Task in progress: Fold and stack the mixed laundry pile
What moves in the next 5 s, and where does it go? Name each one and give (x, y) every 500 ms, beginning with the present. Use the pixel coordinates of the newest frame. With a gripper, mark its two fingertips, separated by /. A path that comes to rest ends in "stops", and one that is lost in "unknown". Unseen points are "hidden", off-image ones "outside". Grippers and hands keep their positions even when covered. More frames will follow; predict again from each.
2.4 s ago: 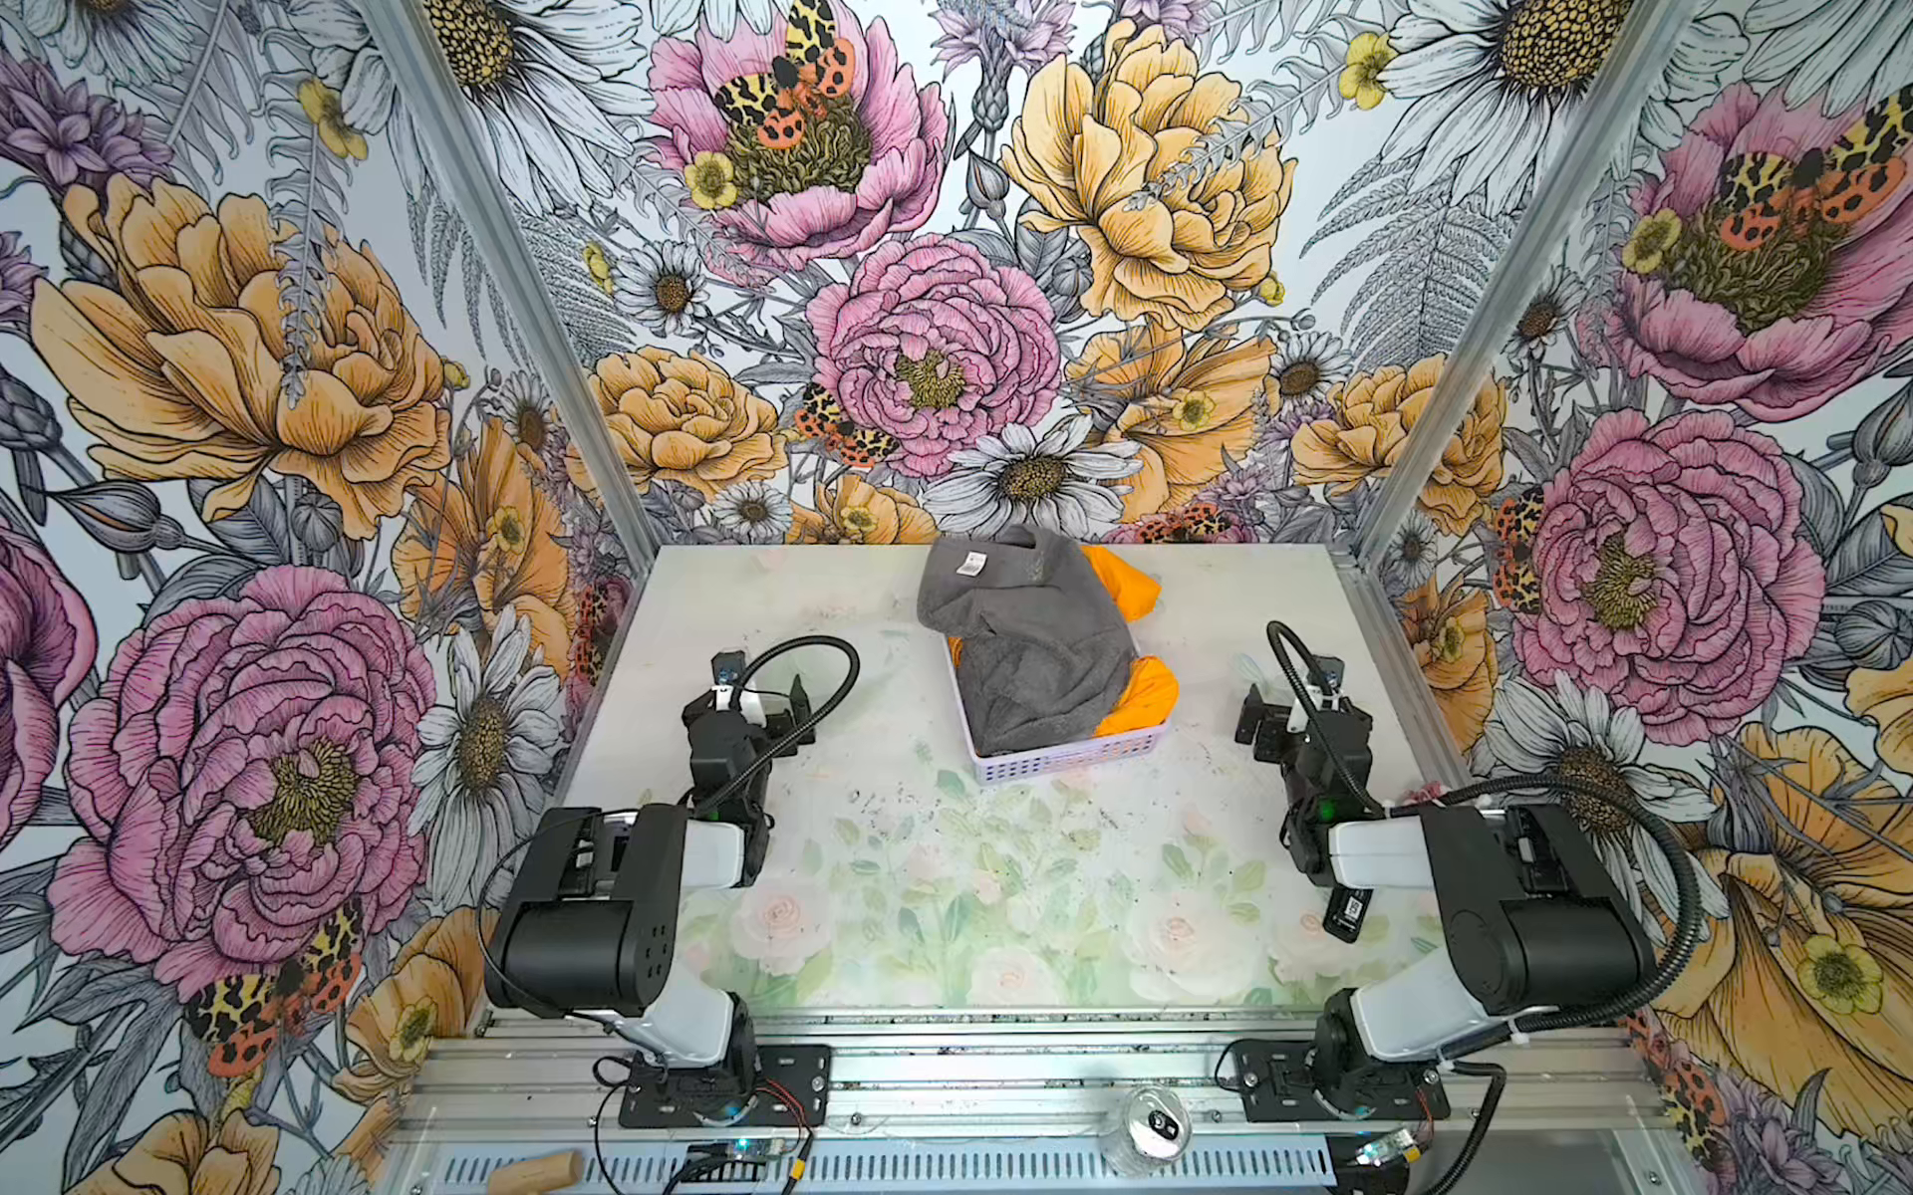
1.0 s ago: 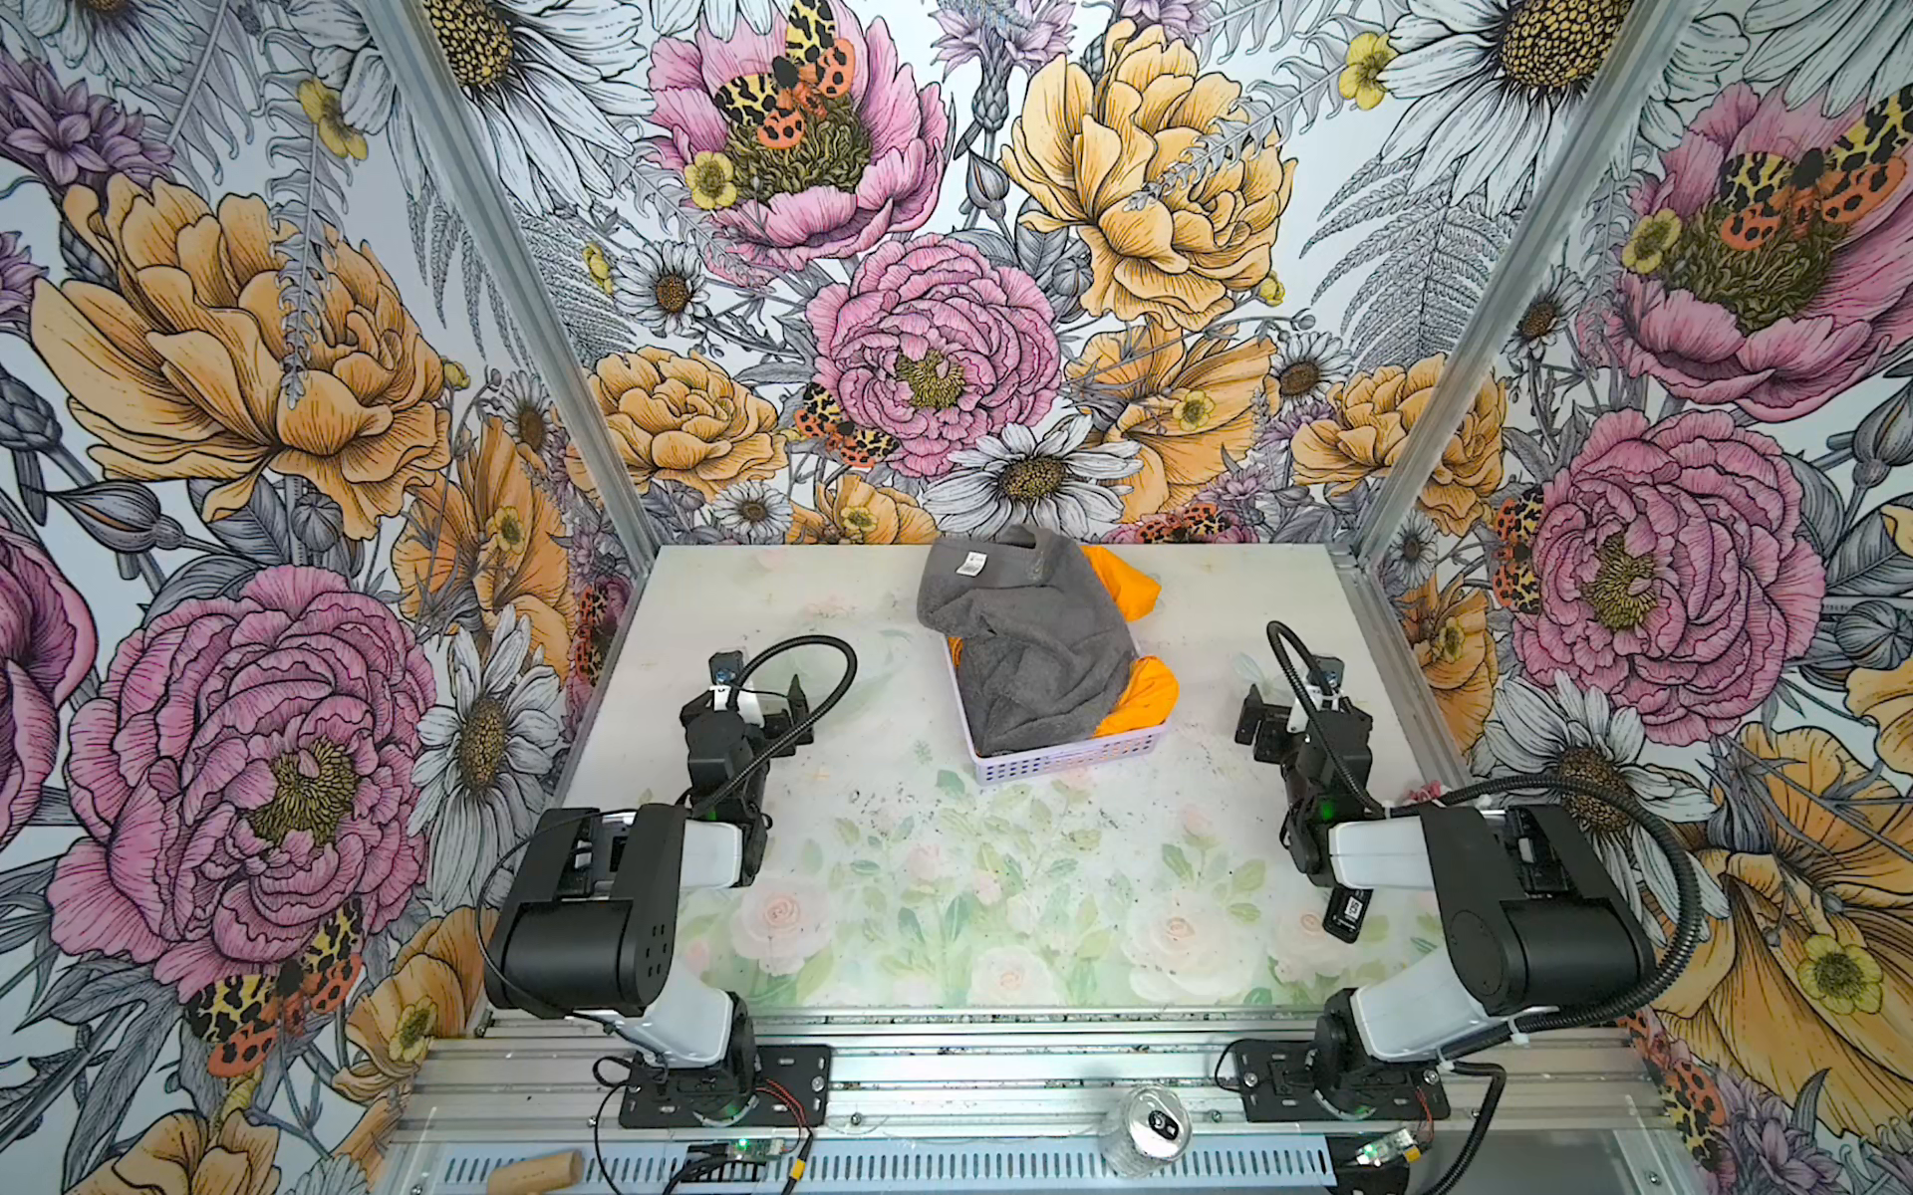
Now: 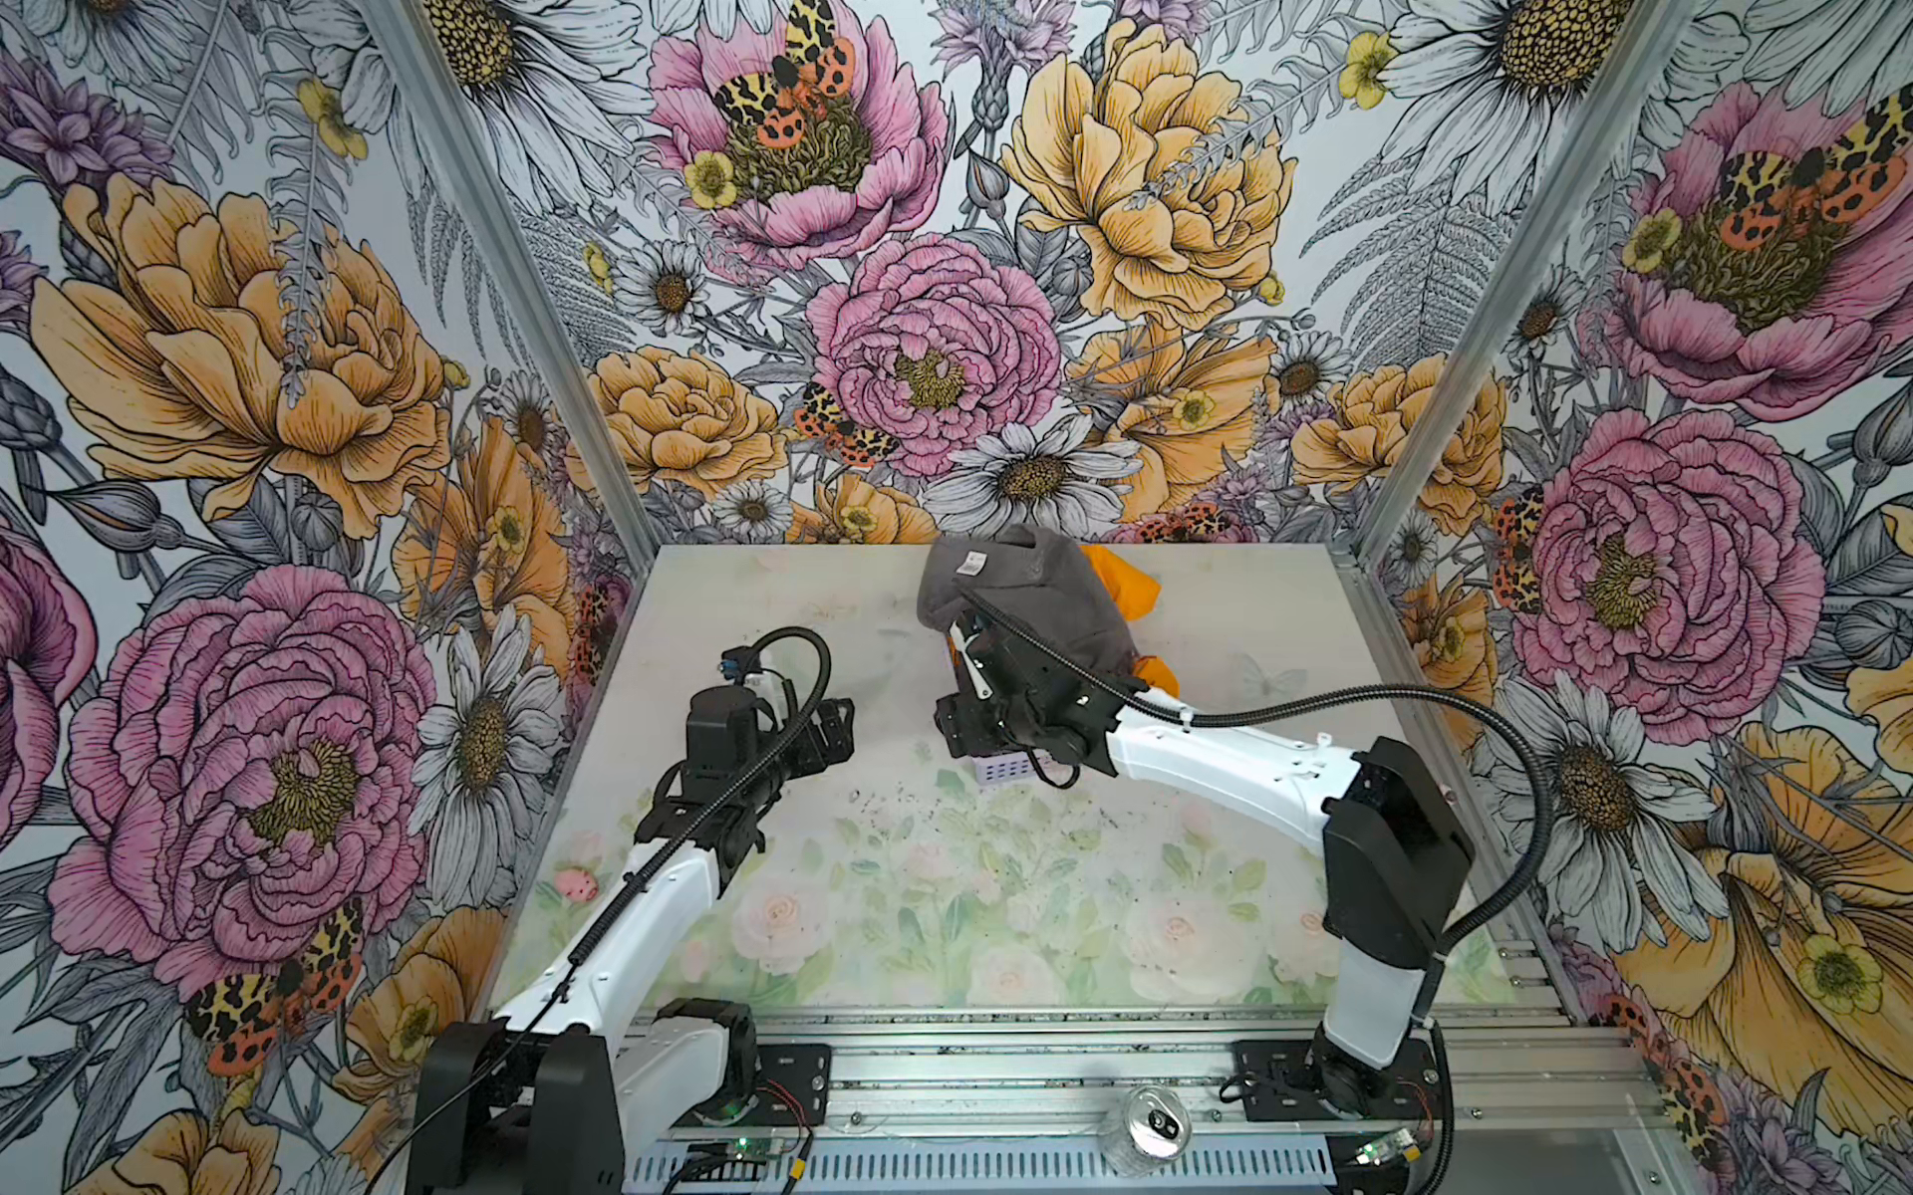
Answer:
gray towel: (1025, 633) (1025, 633) (1028, 631) (1039, 611) (1197, 591) (1247, 588) (1290, 586) (1286, 583) (1290, 564) (1268, 541) (1090, 526)
lilac plastic basket: (1049, 684) (1049, 684) (1052, 684) (1063, 662) (1217, 635) (1263, 628) (1303, 621) stops
orange drawstring garment: (1070, 654) (1070, 654) (1073, 651) (1087, 629) (1237, 612) (1281, 609) (1318, 606) stops
right gripper: (942, 711)/(968, 675) (947, 711)/(974, 684) (959, 708)/(969, 698) (985, 694)/(994, 685) (1124, 655)/(1133, 649) (1170, 639)/(1181, 633) (1221, 614)/(1237, 608) (1294, 543)/(1334, 538) (1318, 497)/(1342, 493) (1313, 453)/(1322, 449) (1136, 444)/(1147, 436)

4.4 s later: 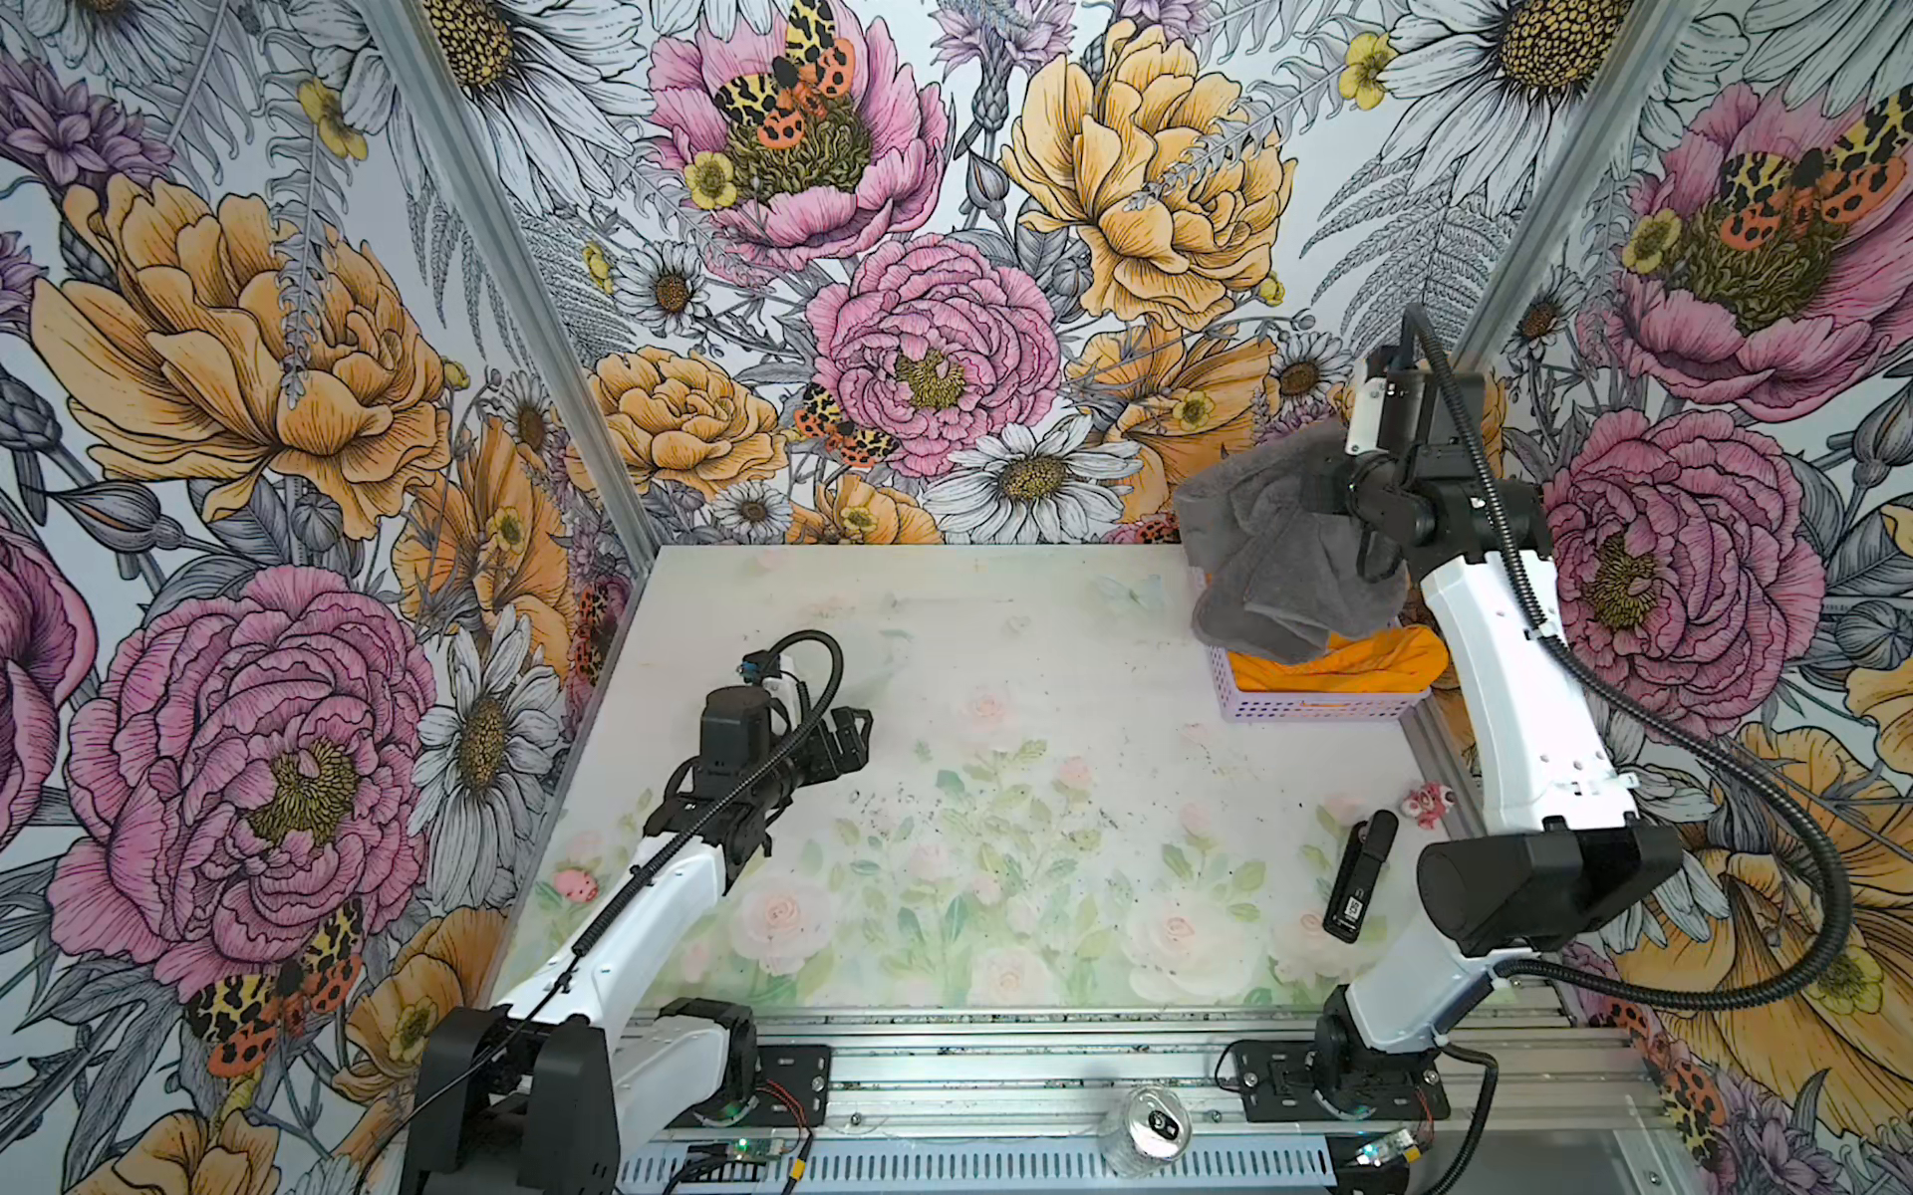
gray towel: (1294, 547) (1097, 502) (1045, 679) (1035, 722) (1029, 719) (1034, 728) (1057, 754) (1075, 778) (1068, 776) (1032, 774) (1019, 777)
left gripper: (813, 699)/(867, 714) (789, 696)/(843, 708) (747, 701)/(805, 706) (756, 723)/(815, 728) (789, 738)/(845, 752) (848, 755)/(899, 775) (1011, 792)/(1034, 819) (1095, 800)/(1099, 819) (1045, 783)/(1049, 798) (951, 783)/(960, 798) (894, 831)/(912, 854)
right gripper: (1339, 457)/(1348, 454) (1142, 424)/(1151, 418) (1095, 568)/(1125, 550) (1035, 710)/(1068, 684) (995, 784)/(1014, 765) (1065, 763)/(1075, 751) (1137, 762)/(1149, 750) (1184, 801)/(1198, 783) (1179, 797)/(1206, 763) (1146, 793)/(1170, 752) (1127, 789)/(1154, 747)

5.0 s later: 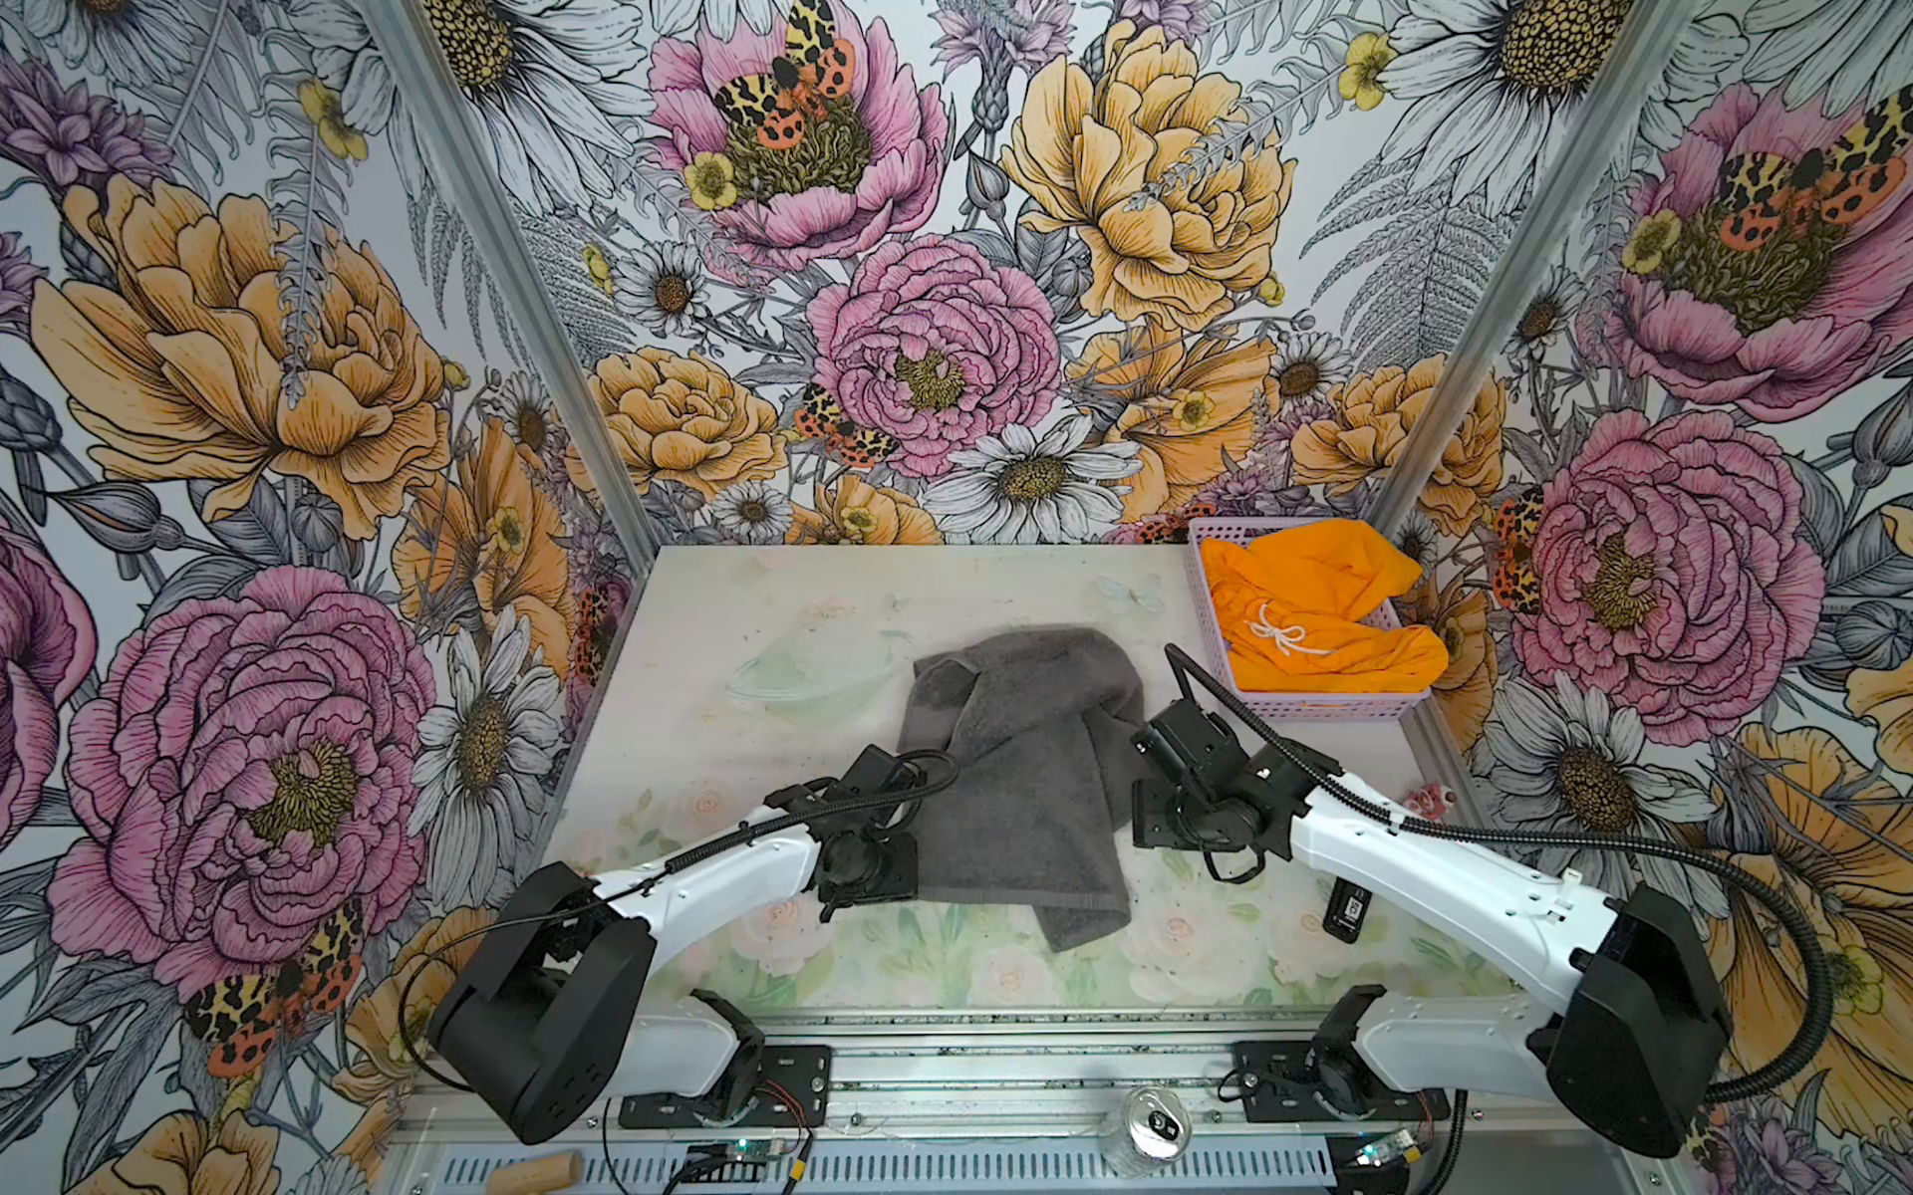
gray towel: (1019, 777) (1022, 777) (1015, 757) (1008, 738) (1001, 733) (1004, 738) (1017, 739) (1021, 744) (1024, 749) (1025, 737) (1027, 636)
left gripper: (894, 831)/(912, 854) (924, 828)/(930, 836) (895, 818)/(901, 827) (866, 809)/(872, 818) (849, 810)/(855, 819) (849, 810)/(855, 819) (853, 814)/(859, 823) (859, 822)/(865, 831) (866, 829)/(871, 838) (869, 786)/(875, 795) (832, 586)/(838, 593)
right gripper: (1127, 789)/(1154, 747) (1133, 810)/(1154, 777) (1129, 743)/(1146, 720) (1126, 676)/(1138, 664) (1115, 663)/(1126, 655) (1098, 721)/(1120, 704) (1125, 719)/(1150, 699) (1128, 760)/(1146, 745) (1132, 801)/(1143, 791) (1139, 763)/(1146, 754) (1206, 566)/(1212, 559)

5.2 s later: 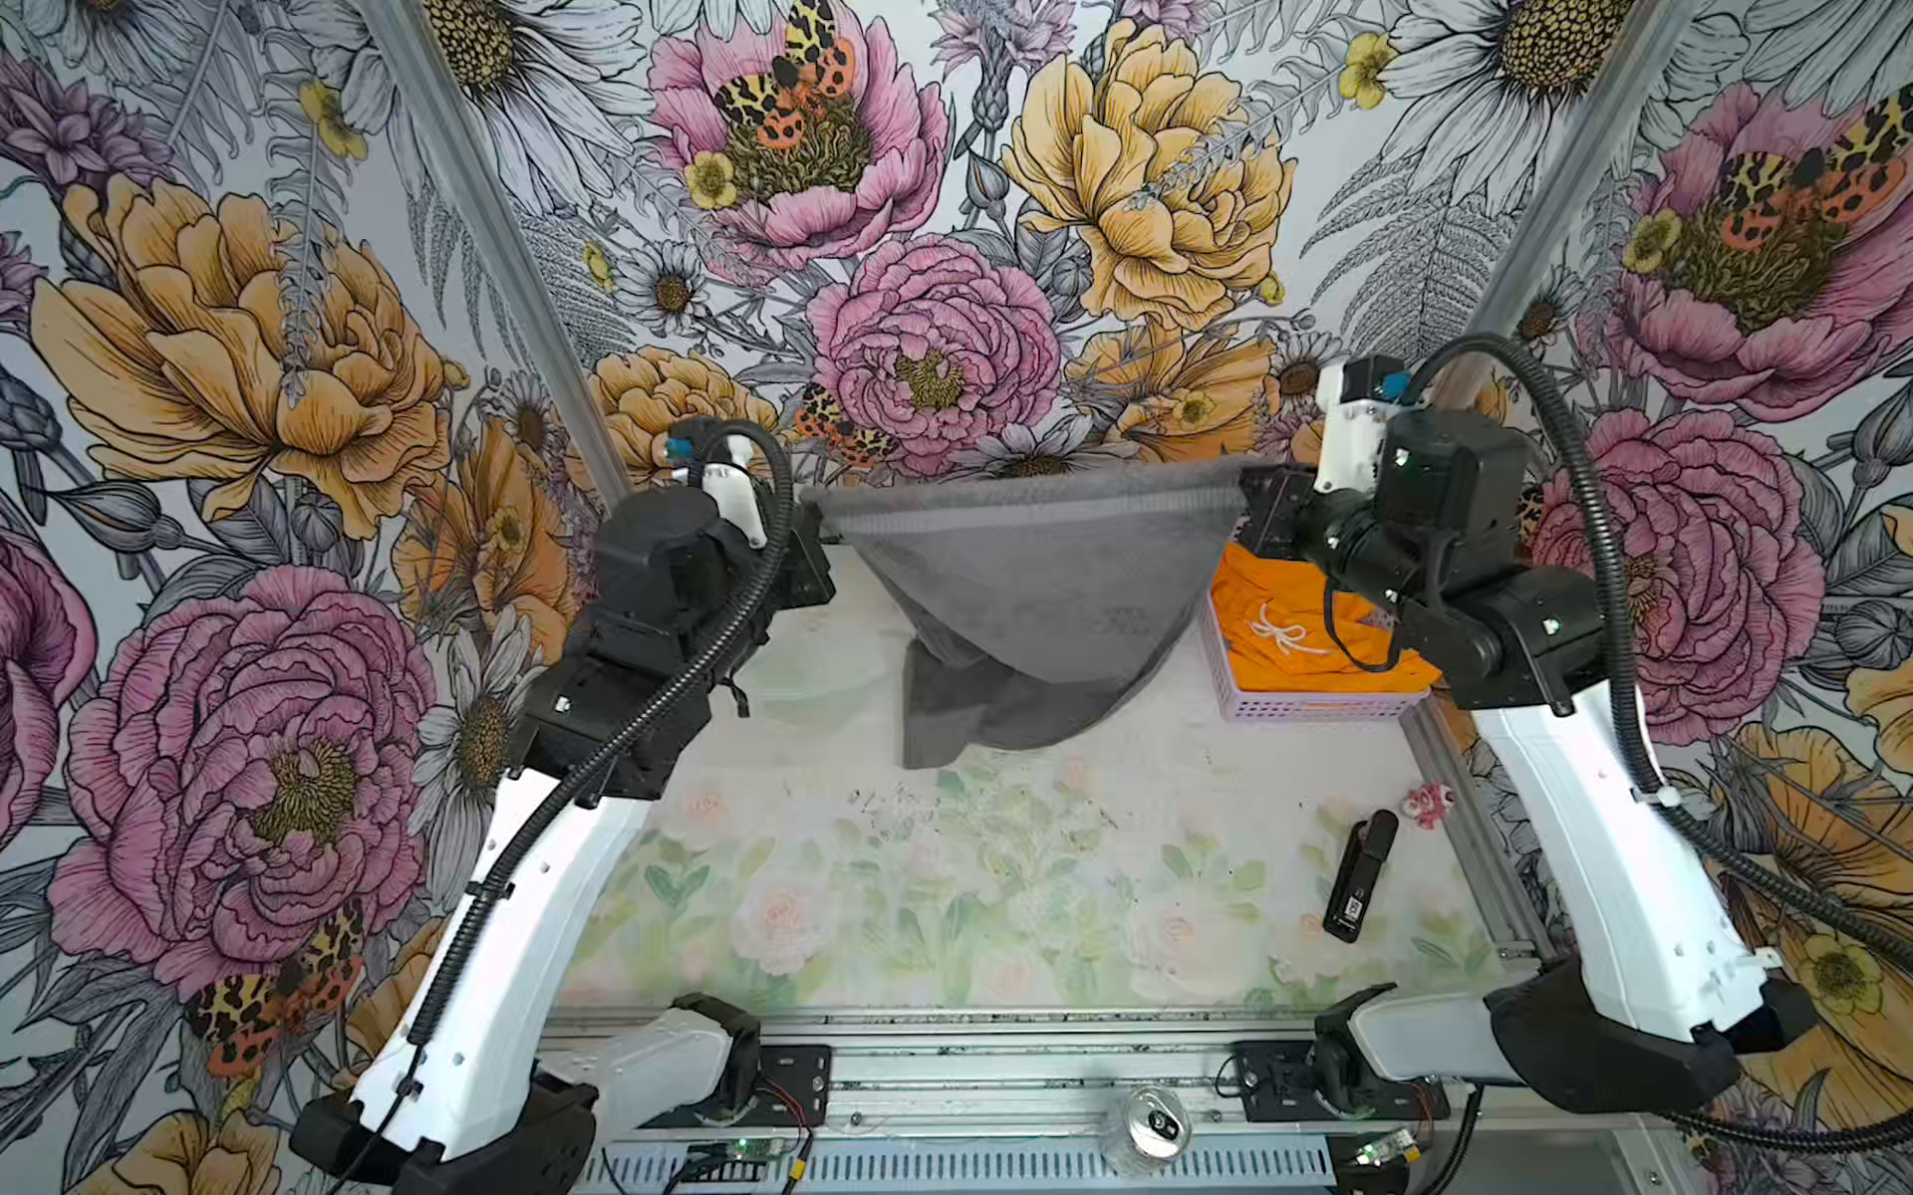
gray towel: (1028, 589) (1011, 489) (1067, 522) (1371, 663) (1184, 722) (1075, 780) (1048, 780) (1046, 780) (1011, 755) (978, 737) (954, 733)
left gripper: (813, 496)/(819, 502) (725, 319)/(734, 325) (611, 235)/(623, 240) (596, 259)/(619, 262) (775, 555)/(840, 558) (808, 655)/(870, 661) (896, 742)/(941, 766) (866, 747)/(905, 770) (840, 743)/(873, 764) (814, 758)/(845, 777) (790, 808)/(824, 831)
right gripper: (1238, 478)/(1243, 472) (1353, 283)/(1366, 274) (1449, 232)/(1467, 220) (1415, 213)/(1429, 202) (1099, 408)/(1120, 391) (1027, 550)/(1070, 518) (1090, 708)/(1126, 674) (1125, 778)/(1152, 742) (1090, 739)/(1112, 716) (1050, 722)/(1068, 703) (1007, 763)/(1027, 733)

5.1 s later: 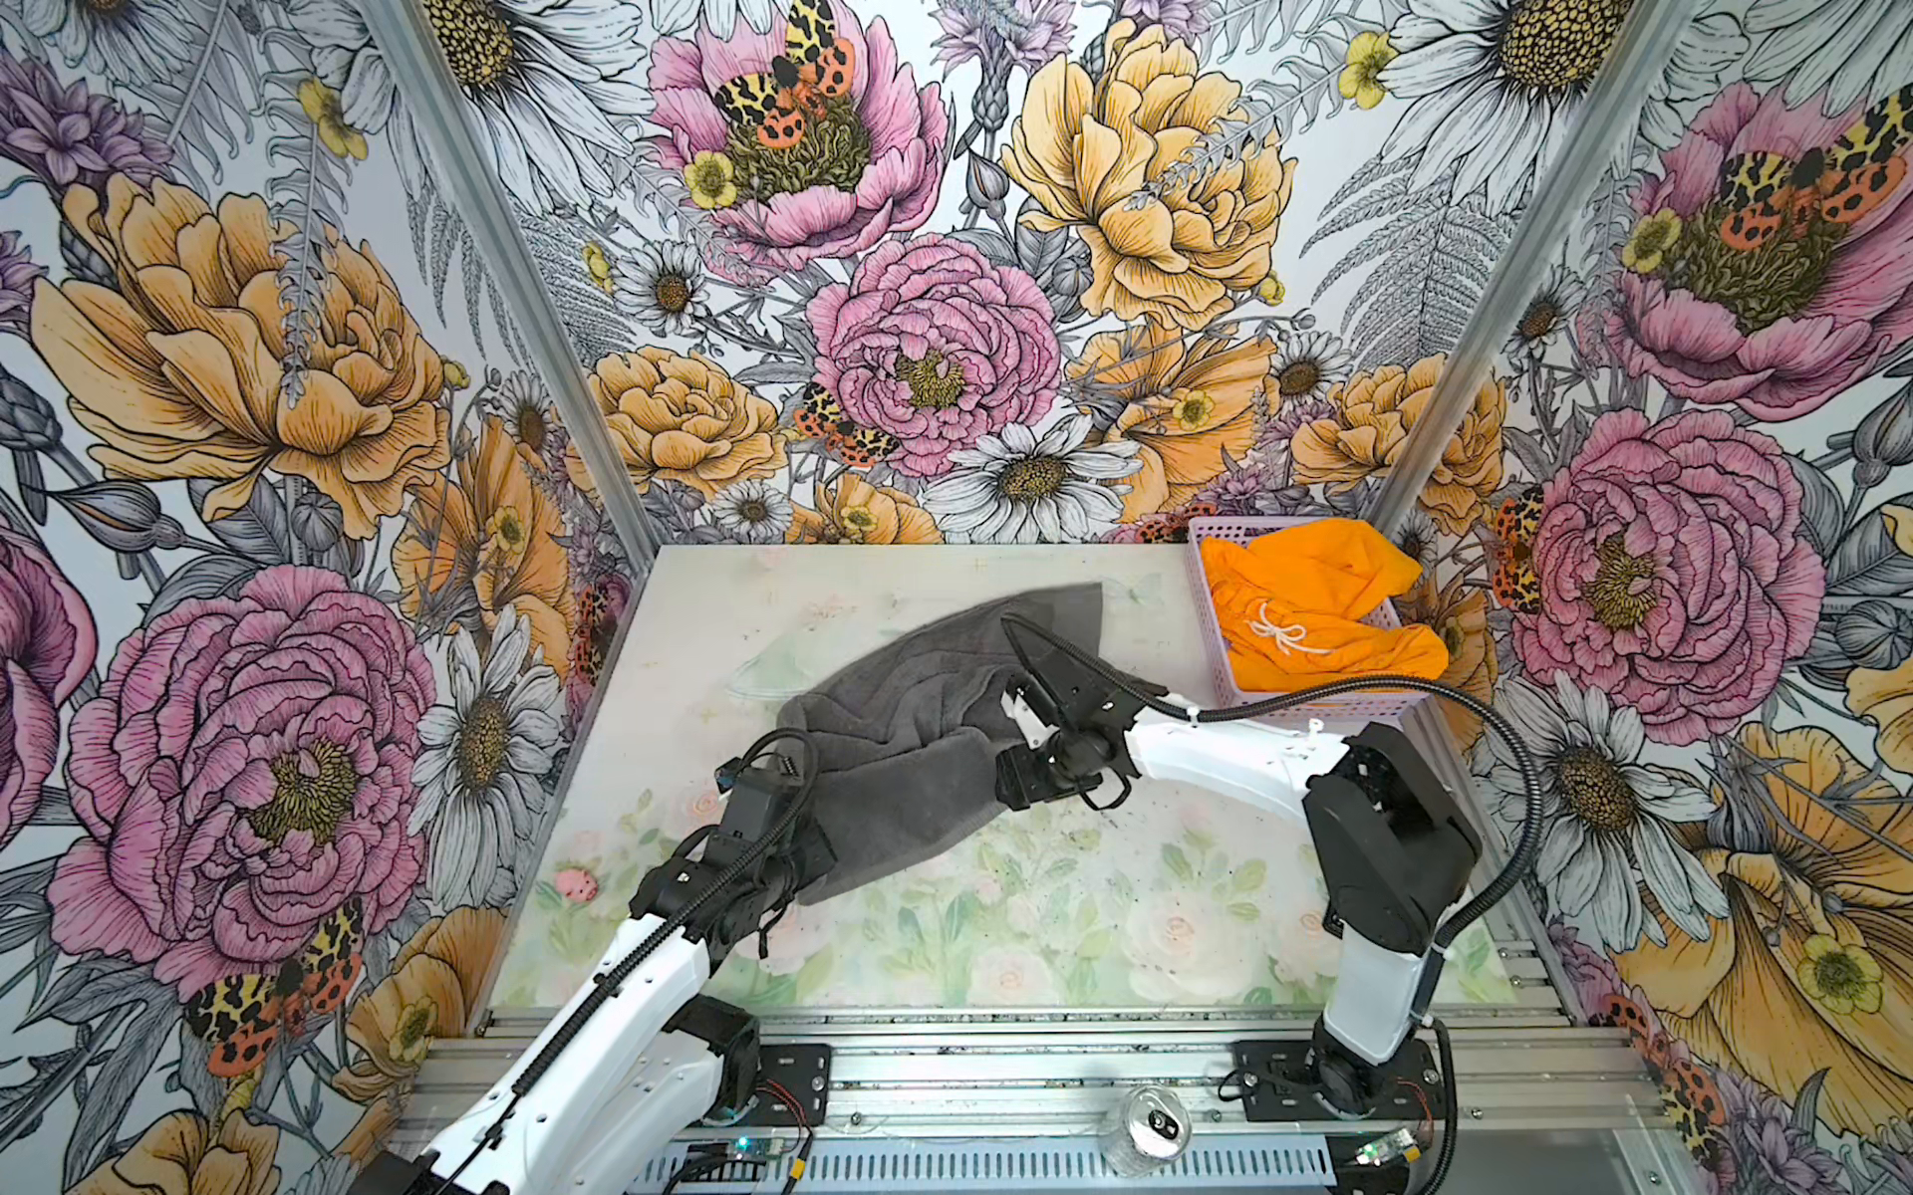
gray towel: (948, 732) (948, 732) (959, 738) (965, 744) (963, 753) (961, 757) (965, 754) (989, 690) (1007, 549) (958, 497) (968, 490)
left gripper: (783, 822)/(819, 845) (777, 828)/(819, 851) (773, 828)/(819, 850) (787, 842)/(833, 864) (808, 881)/(851, 904) (812, 906)/(845, 924) (833, 900)/(843, 911) (797, 692)/(804, 699) (701, 405)/(710, 411) (534, 229)/(550, 237) (476, 148)/(497, 157)
right gripper: (995, 774)/(1016, 741) (992, 777)/(1004, 762) (1033, 782)/(1044, 771) (1068, 786)/(1077, 777) (1082, 786)/(1091, 777) (1083, 786)/(1092, 777) (1087, 786)/(1096, 777) (1130, 656)/(1136, 647) (1239, 389)/(1248, 380) (1342, 256)/(1356, 245) (1443, 175)/(1463, 163)

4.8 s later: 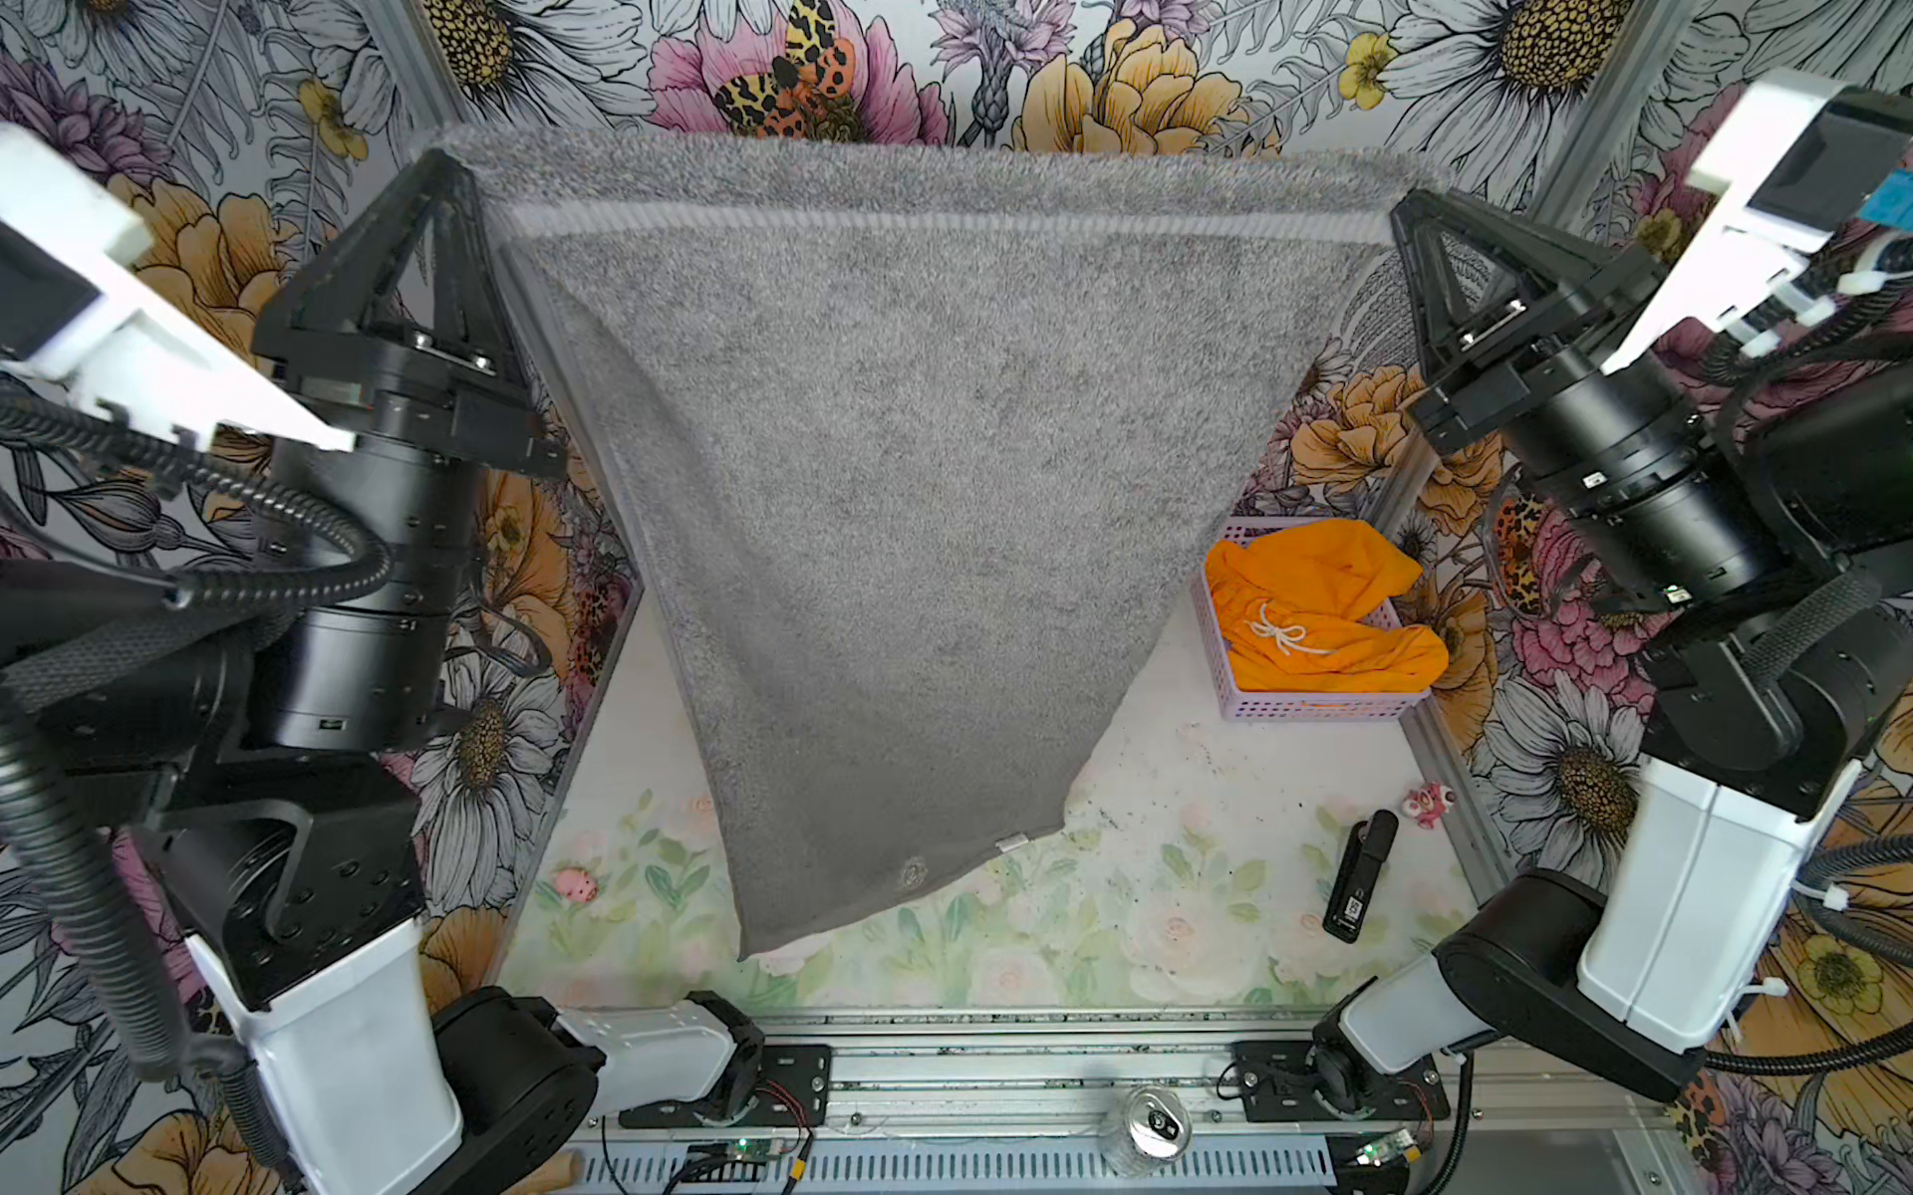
gray towel: (924, 484) (1019, 496) (1025, 577) (1002, 642) (1004, 623) (1015, 591) (1022, 580) (1027, 598) (1020, 670) (1022, 675) (1019, 657)
left gripper: (436, 149)/(457, 158) (520, 146)/(541, 155) (771, 257)/(780, 260) (820, 396)/(826, 399) (825, 367)/(831, 369) (836, 320)/(842, 323) (845, 311)/(851, 314) (858, 345)/(864, 348) (858, 472)/(864, 475) (844, 487)/(850, 492) (840, 448)/(846, 454)
right gripper: (1393, 203)/(1411, 191) (1501, 143)/(1521, 131) (1243, 233)/(1252, 227) (1155, 386)/(1163, 380) (1176, 377)/(1182, 371) (1211, 337)/(1217, 331) (1228, 323)/(1233, 317) (1225, 360)/(1231, 354) (1195, 507)/(1201, 501) (1218, 531)/(1224, 525) (1205, 493)/(1211, 487)

